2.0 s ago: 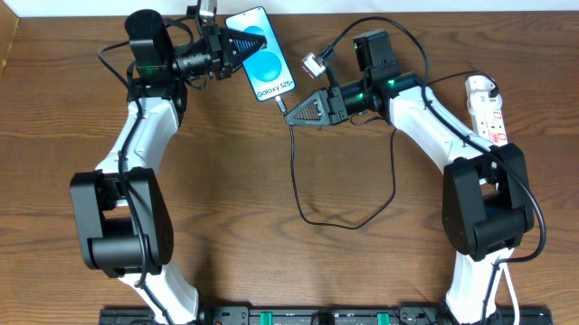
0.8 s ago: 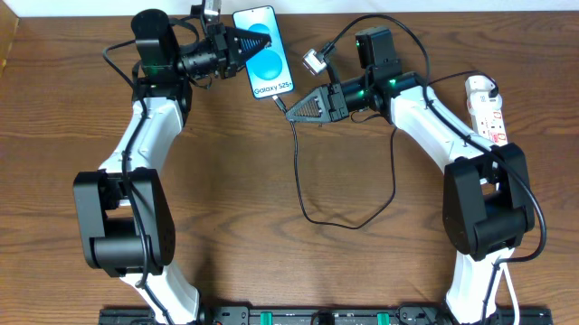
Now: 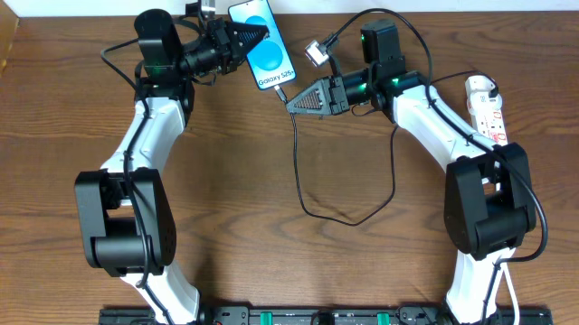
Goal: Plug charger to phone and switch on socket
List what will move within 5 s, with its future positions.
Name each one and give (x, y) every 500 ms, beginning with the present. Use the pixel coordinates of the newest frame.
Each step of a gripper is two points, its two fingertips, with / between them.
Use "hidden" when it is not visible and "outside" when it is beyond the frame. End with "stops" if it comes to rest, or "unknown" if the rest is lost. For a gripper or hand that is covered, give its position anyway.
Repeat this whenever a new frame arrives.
blue Galaxy phone: (261, 43) (258, 30) (265, 22) (280, 28) (278, 29) stops
robot's left gripper: (266, 31)/(267, 30) (260, 14)/(261, 14) (269, 4)/(269, 3) (287, 16)/(288, 15) (278, 16)/(278, 15) (278, 18)/(279, 17) (281, 21)/(281, 20) stops
robot's right gripper: (288, 106)/(288, 106) (306, 112)/(306, 112) (320, 130)/(320, 130) (316, 107)/(316, 107) (315, 97)/(315, 97) (307, 98)/(307, 98) (307, 98)/(307, 98) (309, 96)/(309, 96) stops

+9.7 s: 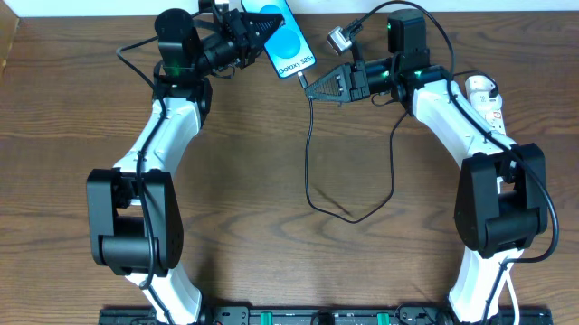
robot's right gripper: (307, 91)/(307, 91) (307, 89)/(307, 89) (307, 87)/(307, 87) (308, 79)/(308, 79) (307, 80)/(307, 80) (308, 88)/(308, 88) (308, 88)/(308, 88) (306, 87)/(306, 87) (302, 90)/(302, 90) (306, 87)/(306, 87) (306, 87)/(306, 87)

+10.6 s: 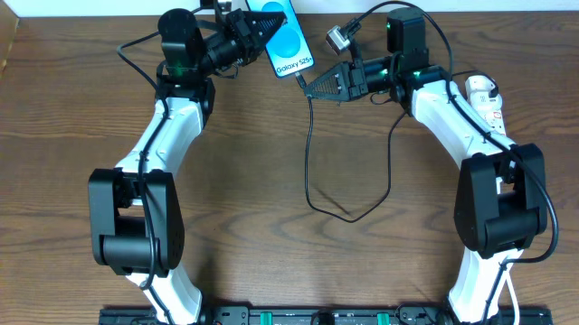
blue Galaxy phone: (279, 32) (280, 33) (268, 31) (265, 31) (266, 31) (266, 31) (266, 31) (266, 31) (266, 30) (269, 30) (274, 31)
black charger cable: (389, 146) (389, 148) (398, 157) (401, 160) (402, 160) (402, 159) (401, 157) (399, 153) (396, 151) stops
robot's left gripper: (285, 18)/(285, 17) (286, 19)/(286, 18) (269, 15)/(269, 15) (270, 16)/(270, 16) (270, 16)/(270, 16) (270, 17)/(271, 16) (271, 17)/(271, 17) (271, 17)/(271, 17) (271, 17)/(271, 16) (276, 16)/(276, 15) (278, 16)/(278, 15)
robot's right gripper: (306, 89)/(306, 89) (307, 93)/(307, 93) (316, 127)/(316, 127) (324, 141)/(336, 144) (325, 144)/(335, 148) (318, 148)/(318, 148) (301, 117)/(301, 117) (295, 112)/(295, 112) (297, 105)/(297, 105) (297, 99)/(297, 99) (305, 91)/(305, 91)

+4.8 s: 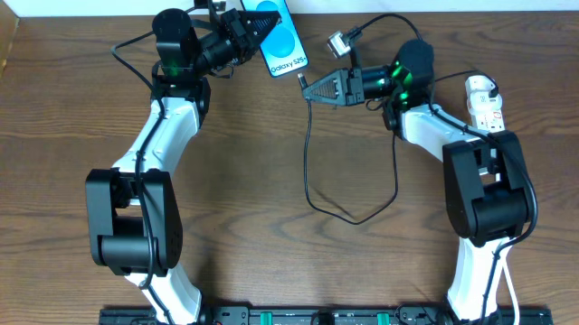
robot's left gripper: (278, 16)/(278, 16) (282, 16)/(283, 16) (283, 16)/(283, 16) (286, 17)/(286, 17) stops

